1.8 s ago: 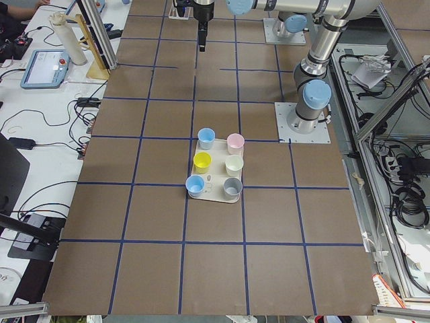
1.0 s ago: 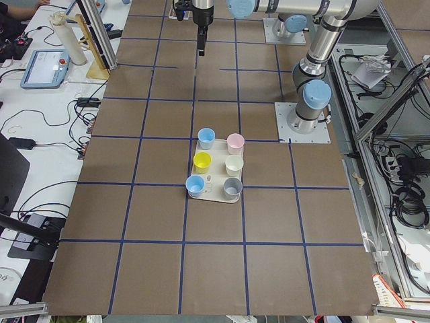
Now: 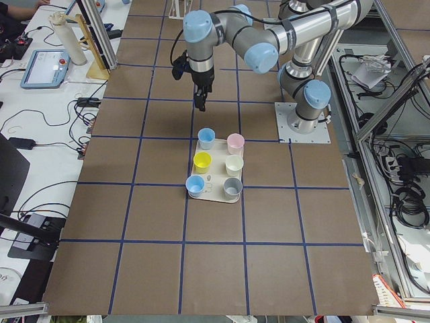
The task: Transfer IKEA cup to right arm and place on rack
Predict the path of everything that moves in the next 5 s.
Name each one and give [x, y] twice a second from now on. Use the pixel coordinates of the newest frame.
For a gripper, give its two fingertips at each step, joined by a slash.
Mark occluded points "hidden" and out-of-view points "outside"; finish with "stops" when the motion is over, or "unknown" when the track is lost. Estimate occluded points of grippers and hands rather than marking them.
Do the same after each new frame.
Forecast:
robot's left gripper: [202, 118]/[209, 101] [212, 163]/[219, 144] [222, 194]/[230, 174] [227, 209]/[234, 190] [228, 209]/[233, 189] [230, 205]/[233, 189] [232, 194]/[233, 193] [231, 193]/[231, 192] [229, 177]/[229, 177] [216, 119]/[216, 119] [208, 57]/[208, 57]

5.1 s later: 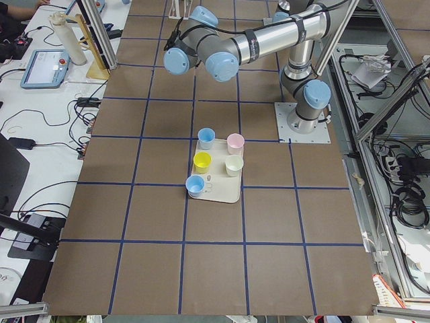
robot's left gripper: [207, 46]/[207, 45] [207, 17]/[207, 17] [210, 5]/[210, 4] outside outside outside outside outside outside outside outside

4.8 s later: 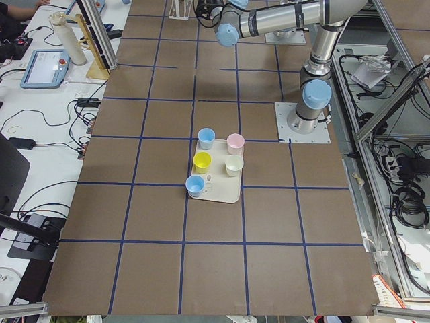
robot's left gripper: outside outside [205, 17]/outside [206, 34]/[206, 14] [198, 73]/[200, 54] [189, 67]/[193, 53] [197, 49]/[200, 37] stops

